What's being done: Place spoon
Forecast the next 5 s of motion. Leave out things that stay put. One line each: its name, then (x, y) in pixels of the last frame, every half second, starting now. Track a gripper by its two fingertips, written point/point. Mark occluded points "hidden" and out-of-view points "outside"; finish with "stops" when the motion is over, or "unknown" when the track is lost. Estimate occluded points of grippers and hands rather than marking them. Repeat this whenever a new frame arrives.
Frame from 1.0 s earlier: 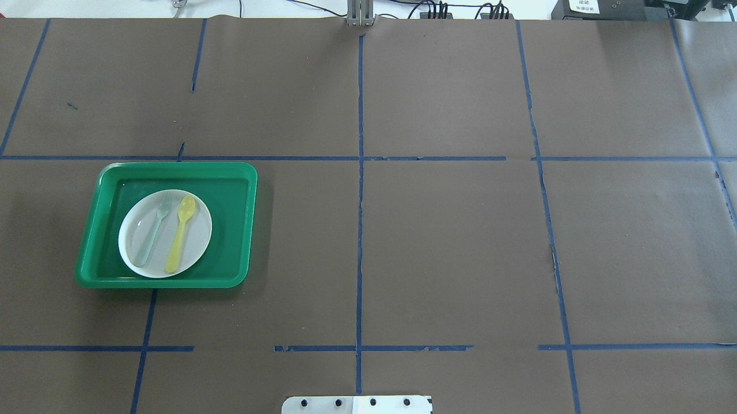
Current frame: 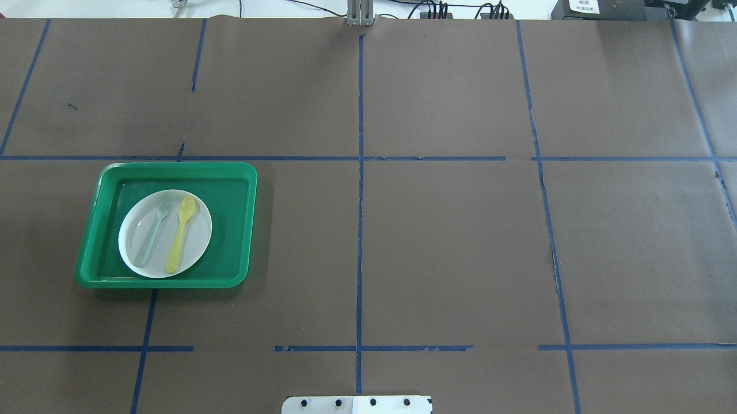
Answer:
yellow plastic spoon: (180, 232) (180, 232) (180, 232) (180, 232) (180, 232) (180, 232) (180, 232) (179, 234) (188, 228) (208, 221) (223, 222)
robot's left gripper: outside outside (30, 131)/(70, 135) (129, 170)/(166, 173) (161, 202)/(194, 204) (168, 217)/(199, 220) (170, 226)/(197, 229) (178, 232)/(184, 232) (184, 226)/(190, 227) (212, 216)/(218, 216) (224, 224)/(230, 224)

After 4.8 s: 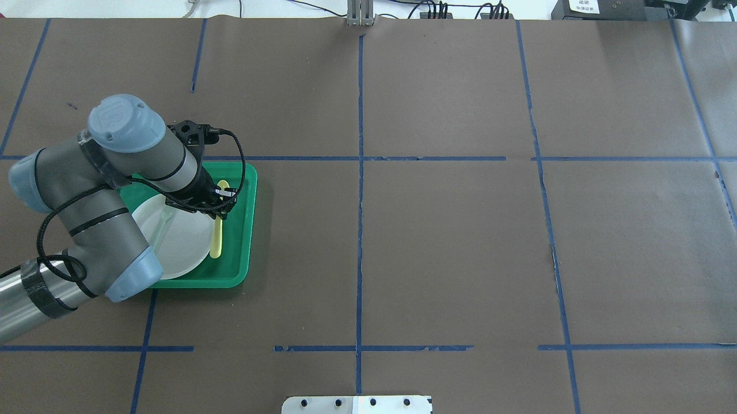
yellow plastic spoon: (219, 217) (228, 227) stops
robot's left gripper: (220, 218)/(227, 218) (226, 226)/(232, 226) (222, 224)/(239, 224) (188, 167)/(216, 164) (72, 133)/(103, 135) outside outside outside outside outside outside

